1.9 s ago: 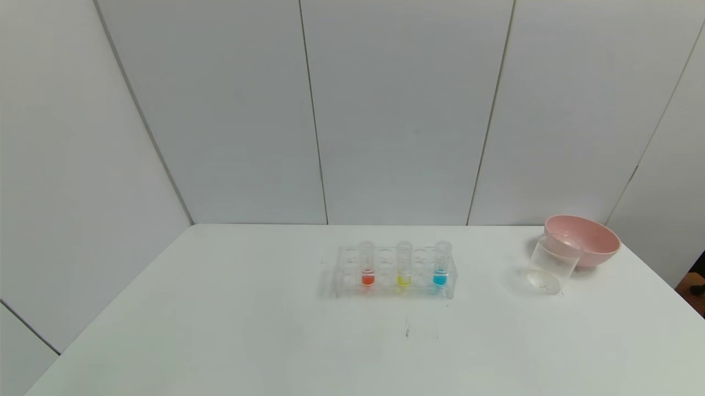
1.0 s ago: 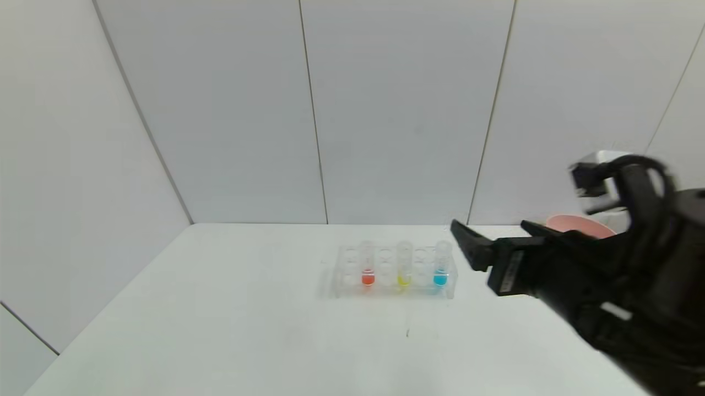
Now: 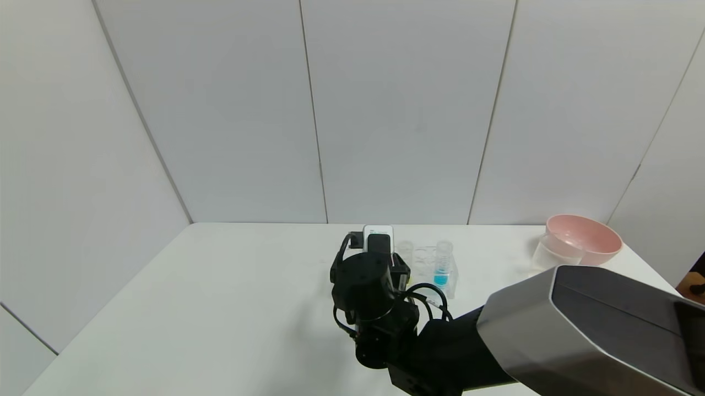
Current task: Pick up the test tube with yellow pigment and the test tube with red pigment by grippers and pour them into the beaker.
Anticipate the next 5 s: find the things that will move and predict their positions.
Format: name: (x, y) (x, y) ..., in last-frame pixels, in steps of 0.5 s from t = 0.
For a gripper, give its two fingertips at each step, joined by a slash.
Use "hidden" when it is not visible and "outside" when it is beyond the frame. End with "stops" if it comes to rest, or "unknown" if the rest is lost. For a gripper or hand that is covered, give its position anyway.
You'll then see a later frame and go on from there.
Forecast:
test tube with red pigment: hidden hidden hidden hidden hidden (503, 163) (640, 162) (634, 194) (617, 202) (598, 209) (593, 213)
robot's right gripper: (344, 253)/(394, 254) (348, 253)/(387, 253) (360, 254)/(374, 254) (360, 243)/(373, 243) (365, 195)/(380, 196) (483, 153)/(498, 154) (623, 151)/(635, 151) (617, 191)/(629, 182) (592, 210)/(601, 198) (585, 214)/(592, 201) (588, 218)/(594, 205)

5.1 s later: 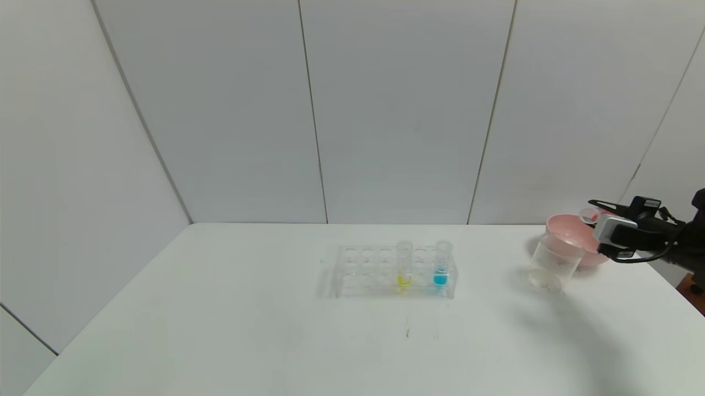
test tube with red pigment: (593, 215) (595, 212) (594, 211) (593, 210) (593, 211) (596, 203) (595, 201) (586, 216) (576, 231) (572, 239) hidden
robot's right gripper: (587, 218)/(593, 205) (587, 215)/(593, 202) (584, 215)/(588, 203) (590, 211)/(593, 198) (592, 212)/(594, 199) (594, 204)/(598, 192) (588, 200)/(601, 195) (589, 206)/(602, 206) (582, 207)/(613, 207) (559, 169)/(599, 172) (482, 205)/(539, 208)

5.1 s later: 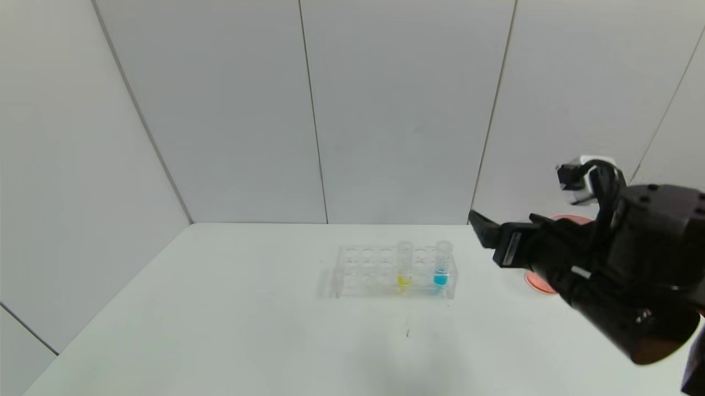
test tube with yellow pigment: (404, 265) (404, 265) (404, 265) hidden hidden (405, 257) (413, 234) (458, 189) (558, 171) (603, 176) (603, 187)
robot's right gripper: (475, 216)/(533, 219) (413, 281)/(471, 275) (382, 276)/(434, 272) (375, 261)/(421, 259) (388, 260)/(414, 259) (395, 258)/(408, 258) (397, 233)/(410, 232) (445, 174)/(459, 175) (554, 161)/(565, 161) (628, 177)/(640, 170) (610, 205)/(618, 194)

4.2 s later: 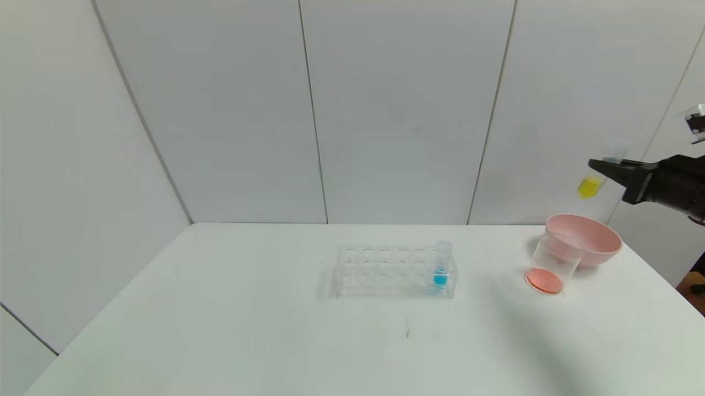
test tube with yellow pigment: (603, 169) (603, 181) (603, 192) (603, 204) (603, 207) (603, 209) (603, 208) (605, 204) (606, 200) (608, 197) (609, 195)
robot's right gripper: (596, 164)/(606, 162) (624, 192)/(635, 183) (606, 208)/(614, 196) (597, 210)/(604, 197) (598, 213)/(604, 200) (598, 212)/(604, 200) (600, 212)/(605, 200) (601, 206)/(605, 193) (603, 203)/(607, 191) stops

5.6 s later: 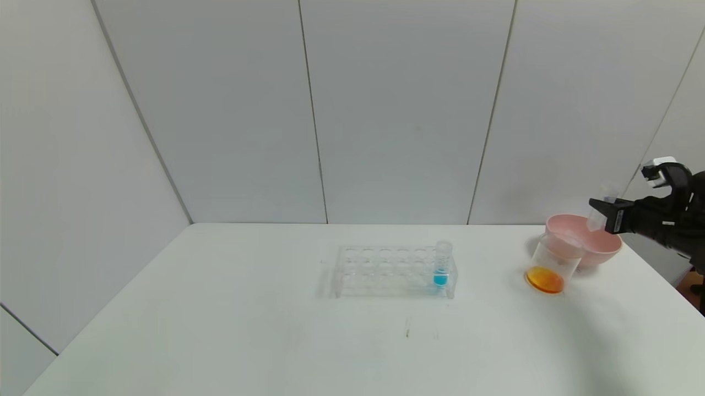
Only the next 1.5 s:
test tube with yellow pigment: (603, 208) (588, 230) (583, 237) (582, 240)
robot's right gripper: (595, 203)/(607, 201) (588, 211)/(608, 211) (590, 209)/(625, 208) (664, 154)/outside

